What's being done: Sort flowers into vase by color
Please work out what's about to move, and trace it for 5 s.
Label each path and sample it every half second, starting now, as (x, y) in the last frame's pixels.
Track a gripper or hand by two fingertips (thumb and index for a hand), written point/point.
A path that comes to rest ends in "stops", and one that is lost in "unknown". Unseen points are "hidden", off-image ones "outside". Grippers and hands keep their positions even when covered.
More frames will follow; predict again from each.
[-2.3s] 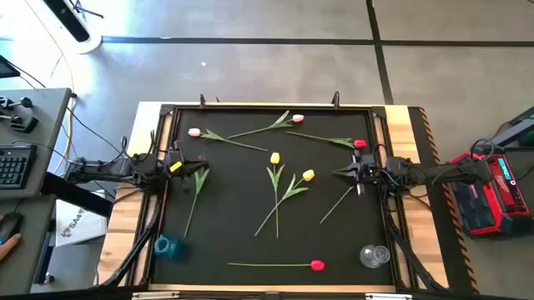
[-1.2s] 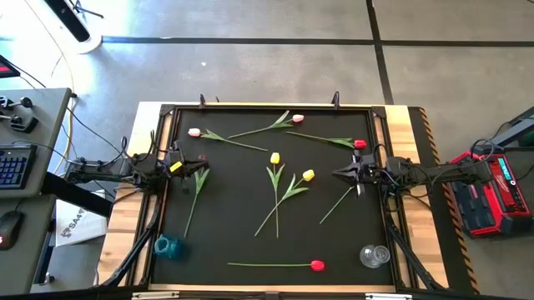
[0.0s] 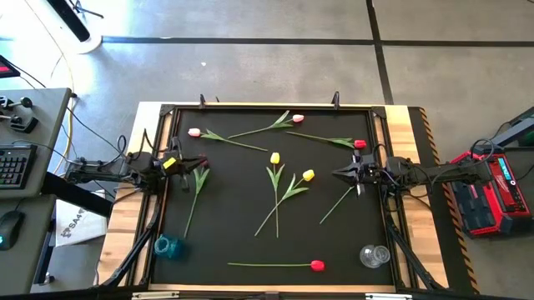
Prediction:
left gripper: (207, 157)/(207, 159) (206, 155)/(206, 157) (211, 155)/(211, 157) (220, 154)/(220, 156) (220, 153)/(220, 156) (220, 150)/(221, 154) (223, 150)/(225, 154) (227, 159)/(229, 163) (226, 154)/(229, 158) stops
right gripper: (331, 172)/(331, 173) (338, 155)/(337, 157) (354, 136)/(349, 146) (347, 127)/(340, 142) (344, 128)/(339, 143) (343, 126)/(338, 141) (341, 125)/(335, 138) (336, 139)/(329, 154) (339, 159)/(330, 173) (355, 174)/(343, 183) (356, 179)/(346, 184)

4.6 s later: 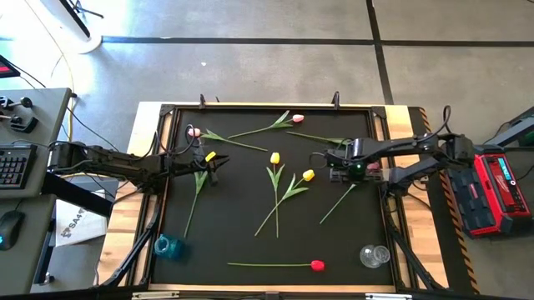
dark purple tulip: (351, 190) (351, 190) (351, 192) (343, 177) (338, 175) (339, 189) (356, 195) (373, 201) (386, 207) (381, 229) (374, 249)
right gripper: (357, 176)/(345, 183) (356, 180)/(346, 184) (352, 182)/(350, 183) (344, 175)/(342, 177) (338, 177)/(336, 179) (339, 191)/(338, 194) (355, 198)/(354, 201) (370, 205)/(370, 208) (383, 213)/(383, 216) (380, 236)/(380, 238) (374, 242)/(375, 252)

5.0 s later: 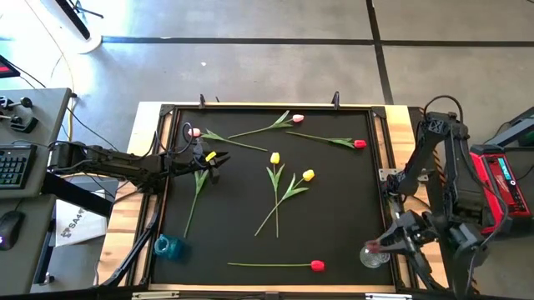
dark purple tulip: (374, 249) (375, 253) (377, 258) stops
left gripper: (229, 152)/(231, 157) (229, 152)/(231, 157) (229, 152)/(231, 157) (228, 152)/(231, 157) (227, 152)/(230, 157) (226, 153)/(228, 158) (226, 150)/(229, 156) (237, 138)/(242, 145) (257, 124)/(264, 135) (265, 122)/(271, 133) (265, 126)/(268, 130)
right gripper: (374, 242)/(375, 252) (374, 204)/(373, 213) (374, 166)/(371, 173) (364, 141)/(361, 149) (340, 137)/(337, 147) (316, 132)/(312, 145) (295, 131)/(293, 146) (288, 138)/(290, 154) (297, 147)/(297, 165) stops
human hand: outside outside outside outside outside outside outside outside outside (228, 295)/(234, 287) (218, 296)/(223, 290)

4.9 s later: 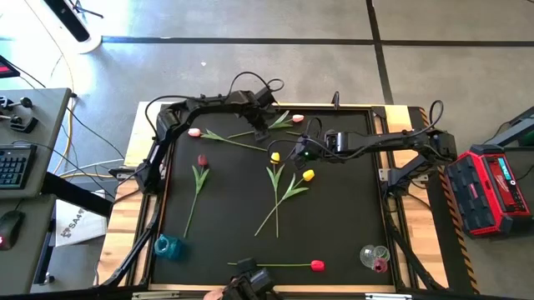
pink tulip: (271, 126) (270, 124) (269, 120) (268, 128) (267, 138) (268, 154) (273, 168) (273, 174) (299, 172) (323, 178) (345, 187)
left gripper: (265, 126)/(268, 131) (265, 125)/(266, 129) (263, 122)/(264, 125) (260, 133)/(261, 136) (259, 147)/(259, 149) (261, 162)/(261, 165) (263, 176)/(263, 178) (264, 180)/(264, 182) (264, 179)/(264, 181) stops
right gripper: (298, 150)/(299, 168) (296, 152)/(297, 169) (295, 155)/(295, 172) (289, 156)/(286, 171) (281, 155)/(276, 169) (273, 157)/(266, 168) (272, 167)/(268, 176) (273, 174)/(271, 178) (298, 175)/(297, 177) (320, 181)/(319, 184) (340, 190)/(340, 193)

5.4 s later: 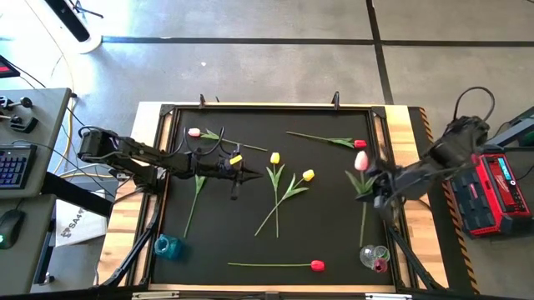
pink tulip: (363, 193) (377, 201) (377, 214) (376, 232) (374, 234) (372, 237) stops
left gripper: (264, 174)/(264, 177) (264, 172)/(264, 175) (264, 172)/(264, 174) (264, 172)/(264, 174) (254, 161)/(255, 166) (245, 149)/(246, 158) (235, 138)/(238, 150) (230, 138)/(232, 147) (225, 138)/(226, 144) (219, 138)/(219, 142) (216, 131)/(216, 134)
right gripper: (356, 197)/(356, 200) (370, 206)/(370, 208) (373, 221)/(373, 224) (378, 238)/(378, 242) (366, 217)/(364, 224) (354, 197)/(350, 206) (342, 176)/(336, 187) (339, 180)/(334, 191) (337, 184)/(331, 195) (334, 188)/(329, 199) (326, 183)/(320, 194)

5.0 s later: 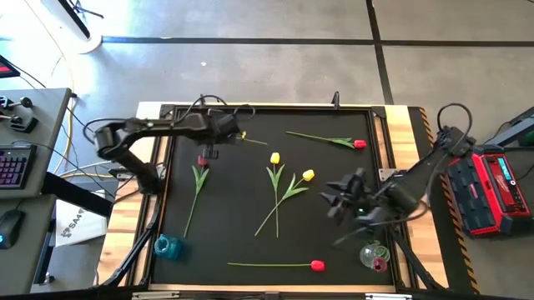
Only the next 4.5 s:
pink tulip: (219, 133) (233, 144) (256, 167) (274, 175) (275, 174) (283, 153) (310, 154) (337, 169) (358, 190) (371, 210)
left gripper: (216, 131)/(216, 134) (231, 142)/(233, 145) (255, 167)/(256, 170) (275, 178)/(275, 180) (274, 175)/(276, 180) (247, 157)/(273, 170) (261, 170)/(274, 182) (271, 181)/(274, 187) (270, 181)/(274, 187) (269, 176)/(272, 183)
right gripper: (326, 183)/(320, 194) (301, 188)/(295, 202) (282, 176)/(279, 188) (278, 175)/(276, 187) (279, 181)/(279, 183) (285, 161)/(285, 163) (309, 160)/(308, 163) (336, 178)/(336, 181) (359, 198)/(359, 201) (372, 216)/(372, 218)

